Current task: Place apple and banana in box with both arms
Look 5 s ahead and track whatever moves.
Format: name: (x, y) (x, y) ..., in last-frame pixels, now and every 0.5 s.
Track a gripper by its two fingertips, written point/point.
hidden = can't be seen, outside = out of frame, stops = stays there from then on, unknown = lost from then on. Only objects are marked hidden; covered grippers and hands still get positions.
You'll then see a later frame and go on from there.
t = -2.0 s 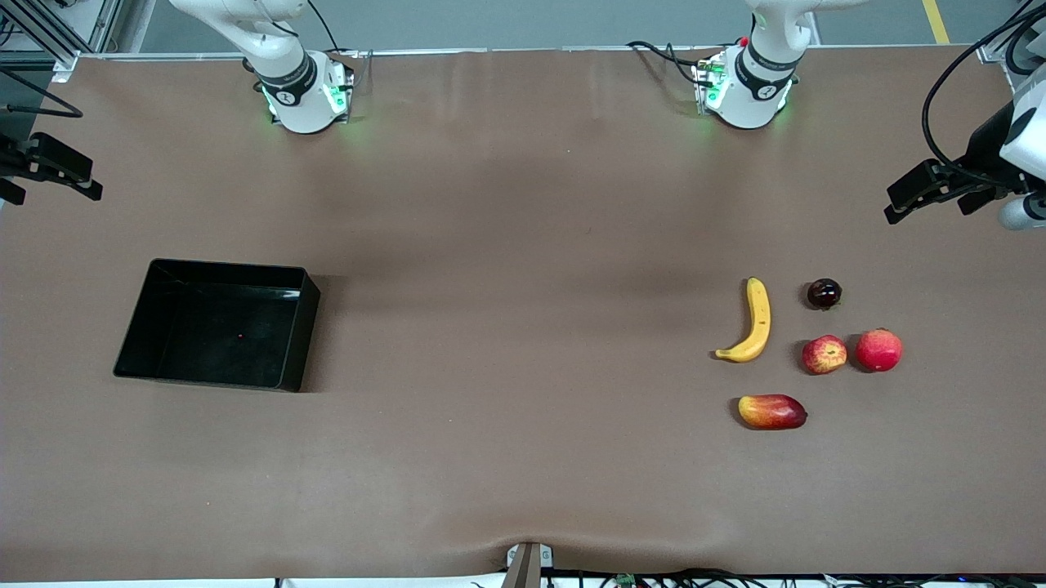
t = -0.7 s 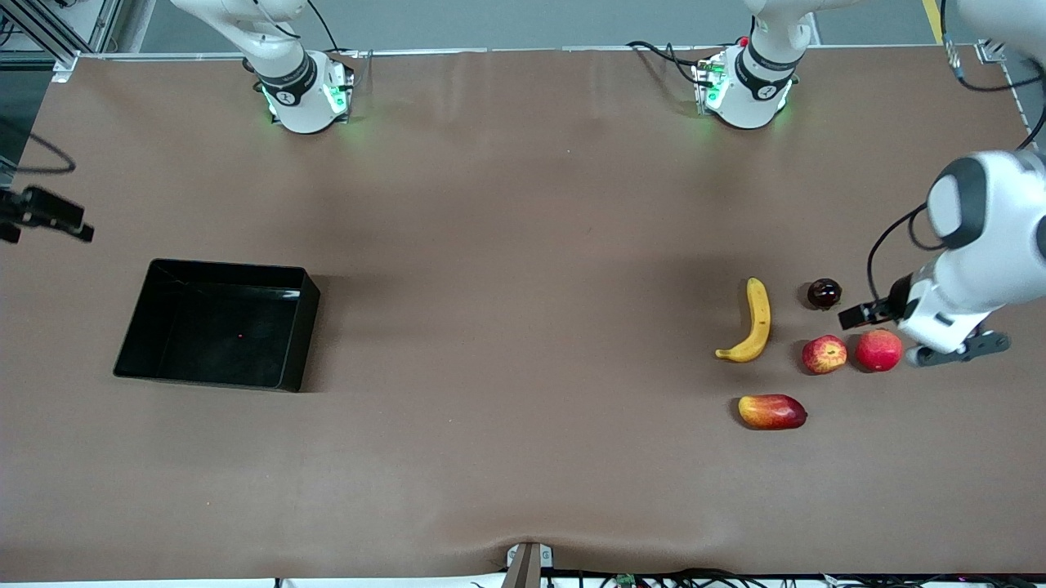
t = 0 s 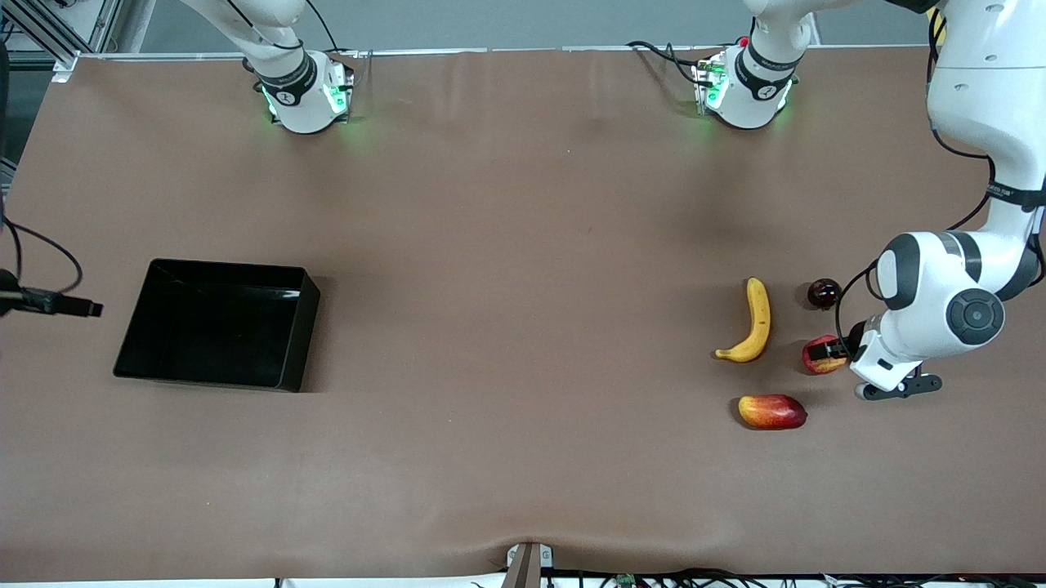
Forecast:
black box: (217, 323) (217, 323) (213, 323) (266, 321) (323, 319) (410, 317) (504, 315) (562, 320) stops
red-yellow apple: (824, 354) (824, 354) (835, 364) (841, 357) (846, 350) (853, 341) (844, 340) (800, 335) (741, 333) (680, 323) hidden
robot's left gripper: (815, 355)/(859, 347) (808, 361)/(843, 356) (819, 372)/(850, 367) (828, 363)/(864, 359) (830, 355)/(866, 351) (835, 349)/(871, 344) (825, 347)/(862, 343) (782, 343)/(818, 337) (727, 344)/(761, 336) (653, 328)/(687, 320) (584, 317)/(615, 311)
robot's right gripper: (49, 301)/(99, 308) (92, 323)/(133, 328) (123, 322)/(132, 323) (124, 320)/(126, 320) (174, 319)/(176, 319) (317, 327)/(319, 327) (414, 328)/(417, 328) (479, 323)/(481, 323) (437, 350)/(469, 351) (309, 367)/(360, 374) (148, 330)/(208, 337)

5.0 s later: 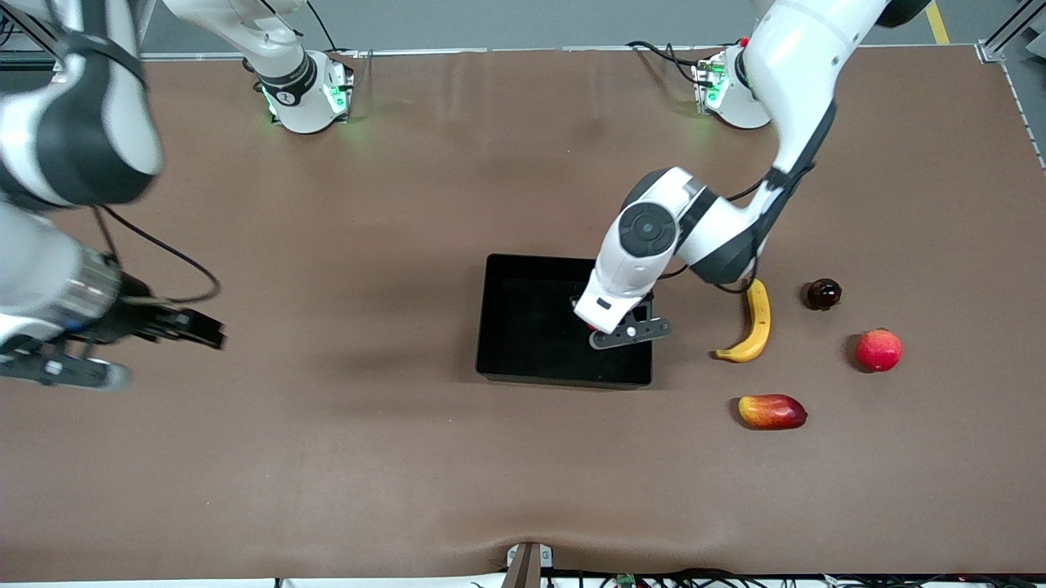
yellow banana: (750, 323) (750, 323) (750, 323) (750, 323) (750, 323) (750, 323) (750, 324) (745, 330) (689, 323) (621, 319) (553, 316)
robot's left gripper: (586, 317)/(617, 312) (577, 309)/(606, 305) (570, 312)/(612, 307) (664, 345)/(714, 334) (749, 348)/(797, 349) (742, 335)/(775, 338) (749, 325)/(775, 329) (754, 332)/(771, 334) (675, 321)/(693, 322) (565, 314)/(582, 314) (531, 318)/(547, 319)
robot's right gripper: (160, 335)/(219, 342) (50, 268)/(117, 271) (5, 182)/(78, 185) (49, 201)/(115, 204) (36, 200)/(105, 202) (23, 196)/(92, 200) (21, 196)/(90, 199) (22, 196)/(91, 200) (15, 196)/(84, 200) stops

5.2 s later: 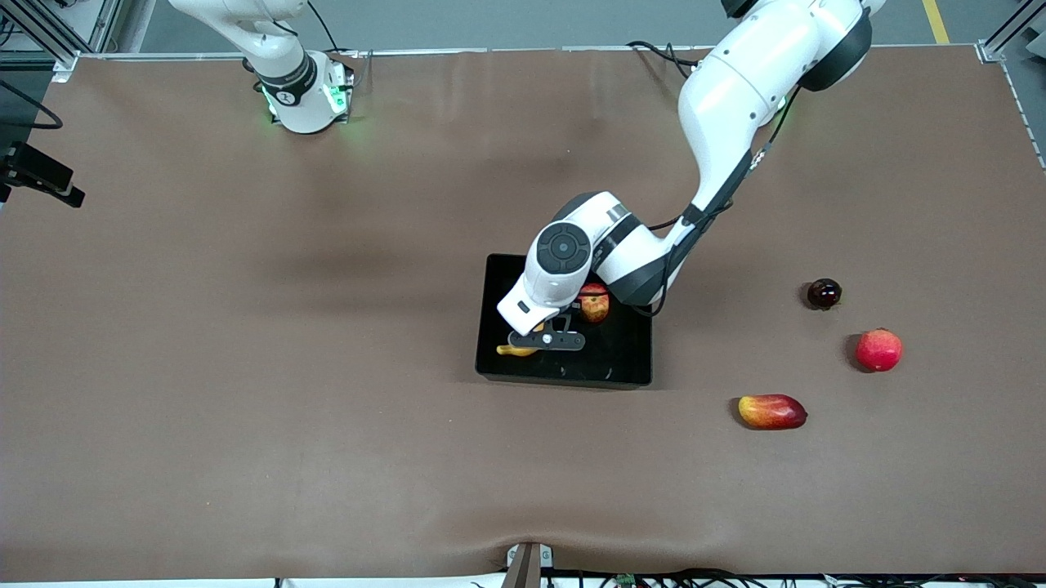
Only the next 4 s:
robot's left gripper: (530, 317)/(545, 318) (533, 323)/(548, 324) (533, 336)/(568, 337) (679, 342)/(739, 338) (801, 297)/(866, 282) (866, 233)/(934, 221) (875, 204)/(942, 196) (876, 206)/(943, 199) (866, 207)/(932, 205)

